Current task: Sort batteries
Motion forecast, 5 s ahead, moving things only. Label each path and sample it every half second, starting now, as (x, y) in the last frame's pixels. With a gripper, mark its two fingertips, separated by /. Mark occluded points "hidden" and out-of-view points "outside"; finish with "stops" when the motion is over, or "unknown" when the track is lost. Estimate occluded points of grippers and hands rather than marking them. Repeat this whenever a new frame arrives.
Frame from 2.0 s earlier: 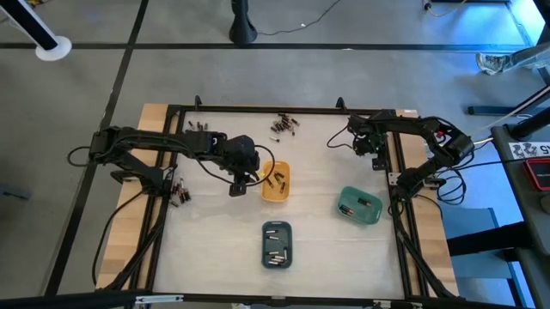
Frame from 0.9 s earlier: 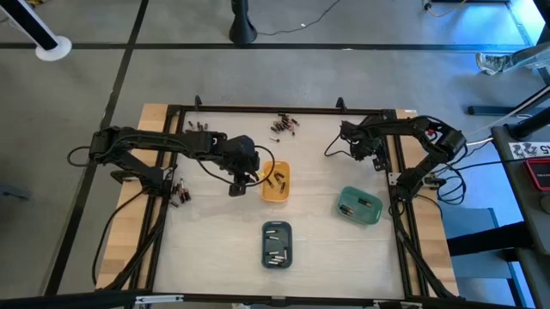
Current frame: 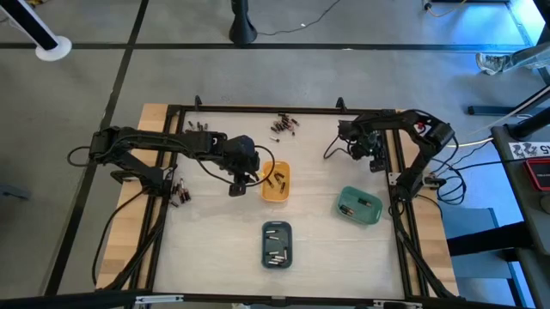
robot's right gripper: (383, 164)/(381, 151) (379, 163)/(378, 150) (379, 163)/(379, 150) (376, 163)/(376, 150) (379, 163)/(377, 152) (375, 157)/(374, 154) (357, 162)/(356, 160) (340, 165)/(340, 163) (353, 198)/(353, 196) (356, 206)/(356, 203) (357, 207)/(358, 200)

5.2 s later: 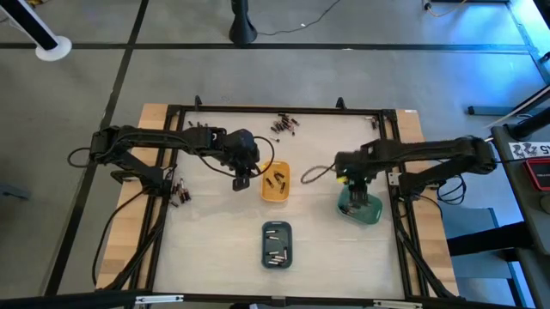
robot's left gripper: (255, 169)/(255, 175) (255, 170)/(255, 176) (253, 174)/(253, 180) (252, 177)/(251, 183) (250, 177)/(250, 184) (251, 177)/(250, 183) (251, 177)/(251, 183) (255, 177)/(255, 183) (251, 169)/(252, 175) (245, 164)/(246, 169) (239, 170)/(241, 175)
robot's right gripper: (351, 189)/(352, 181) (360, 130)/(366, 128) (364, 133)/(371, 133) (369, 138)/(375, 141) (370, 142)/(376, 145) (371, 144)/(375, 146) (365, 144)/(366, 145) (323, 140)/(324, 140) (290, 164)/(291, 163) (276, 176)/(277, 176) (276, 178)/(278, 176)

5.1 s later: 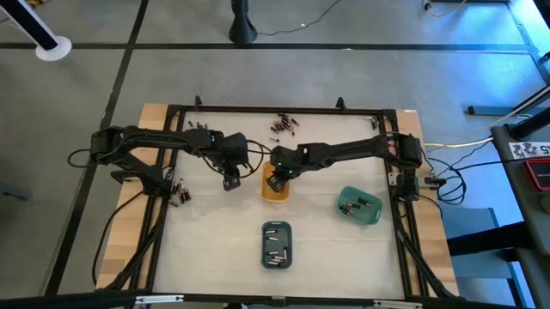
yellow tray: (275, 181) (276, 174) (278, 168) stops
robot's left gripper: (238, 171)/(239, 176) (237, 174)/(238, 180) (233, 183)/(234, 189) (232, 181)/(233, 186) (212, 150)/(217, 154) (202, 131)/(208, 133) (199, 131)/(204, 132) (197, 131)/(203, 132) (202, 133)/(207, 134) (205, 134)/(207, 135) (213, 141)/(215, 142)
robot's right gripper: (276, 177)/(278, 175) (271, 175)/(277, 170) (289, 159)/(295, 153) (284, 161)/(290, 155) (297, 140)/(303, 134) (310, 147)/(316, 141) (313, 151)/(320, 146) (314, 151)/(320, 146) (314, 151)/(320, 146) (314, 152)/(320, 147) (313, 161)/(319, 155)

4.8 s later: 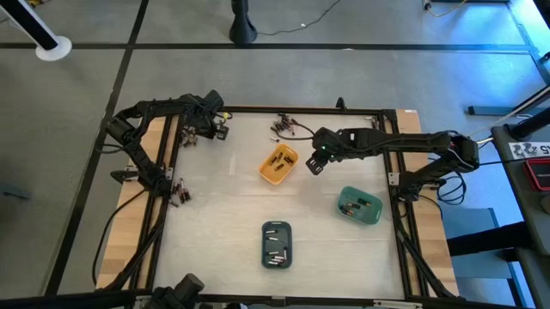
robot's left gripper: (210, 138)/(212, 139) (226, 148)/(227, 149) (273, 173)/(272, 175) (283, 174)/(283, 176) (283, 172)/(283, 175) (283, 172)/(282, 175) (275, 166)/(275, 173) (264, 160)/(265, 168) stops
robot's right gripper: (313, 156)/(319, 151) (313, 165)/(319, 159) (292, 168)/(296, 161) (287, 172)/(289, 163) (282, 176)/(283, 167) (282, 171)/(283, 169) (307, 168)/(307, 166) (353, 195)/(354, 193) (365, 212)/(366, 210) (361, 212)/(362, 211) (358, 214)/(363, 208)

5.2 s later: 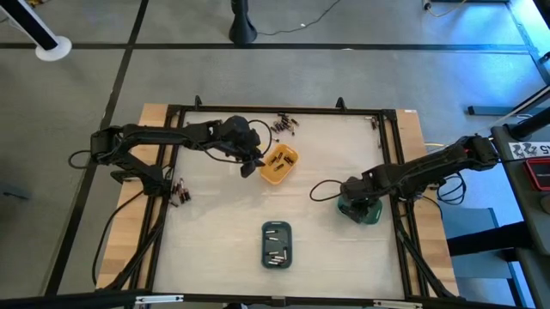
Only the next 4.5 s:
robot's left gripper: (263, 157)/(265, 164) (260, 142)/(264, 148) (239, 142)/(245, 145) (257, 138)/(262, 142) (255, 145)/(259, 151) (250, 150)/(254, 156) (252, 149)/(257, 155) (254, 149)/(258, 154) (256, 154)/(260, 159) (256, 154)/(260, 159)
robot's right gripper: (357, 211)/(363, 203) (341, 166)/(348, 156) (325, 146)/(330, 136) (356, 121)/(366, 119) (361, 119)/(371, 118) (361, 122)/(371, 119) (363, 122)/(372, 117) (369, 121)/(377, 114) (372, 133)/(378, 125) (367, 136)/(371, 131)

